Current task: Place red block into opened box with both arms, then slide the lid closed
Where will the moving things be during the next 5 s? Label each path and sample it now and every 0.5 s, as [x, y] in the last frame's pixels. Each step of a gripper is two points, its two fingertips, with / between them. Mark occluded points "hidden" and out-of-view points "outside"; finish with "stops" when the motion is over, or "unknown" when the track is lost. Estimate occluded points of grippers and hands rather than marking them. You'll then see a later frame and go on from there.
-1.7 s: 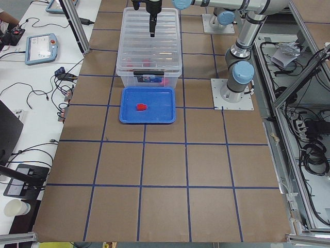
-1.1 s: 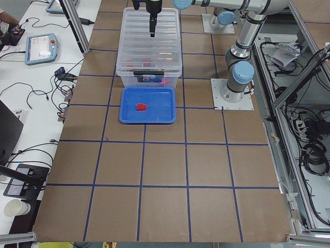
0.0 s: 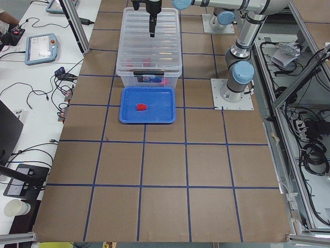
clear ribbed plastic lid: [150, 39] [150, 39] [150, 39] [150, 37] [150, 34] [150, 31] [151, 27] [151, 23] [151, 20] [151, 18] [151, 18]
robot's left gripper: [152, 38]/[154, 27] [152, 38]/[153, 27] [152, 38]/[153, 27] [151, 38]/[153, 27] [152, 37]/[153, 27] [152, 37]/[153, 27] [152, 43]/[153, 33] [151, 59]/[152, 47] [150, 79]/[152, 66] [147, 94]/[149, 82] [142, 106]/[144, 94]
robot's right gripper: outside [158, 7]/[159, 1] [154, 11]/[156, 4] [153, 12]/[155, 5] [153, 12]/[155, 4] [153, 8]/[154, 1] [153, 3]/outside outside outside stops

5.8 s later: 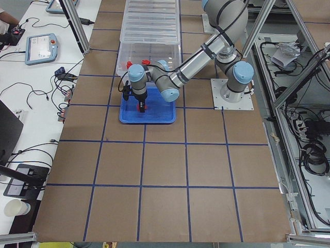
red block: [141, 107] [140, 103] [139, 100] [139, 80] [141, 61] [143, 65] [145, 69] [147, 71] hidden hidden hidden
robot's left gripper: [144, 113]/[144, 101] [143, 113]/[143, 105] [141, 108]/[141, 104] [140, 84]/[140, 79] [144, 58]/[144, 54] [142, 67]/[143, 63] [147, 72]/[147, 69] [151, 76]/[151, 72] [147, 74]/[148, 67] [147, 62]/[148, 52] [148, 45]/[149, 35]

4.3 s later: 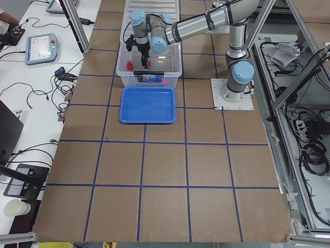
clear ribbed plastic lid: [151, 18] [151, 18] [151, 18] [151, 18] [151, 18] [151, 19] [151, 21] [151, 26] [150, 32] [150, 37] [150, 39]
robot's left gripper: [146, 68]/[148, 58] [147, 52]/[148, 42] [149, 40]/[150, 30] stops
robot's right gripper: outside outside outside outside outside outside outside [151, 1]/outside [150, 7]/outside [151, 9]/[153, 2] [150, 1]/outside

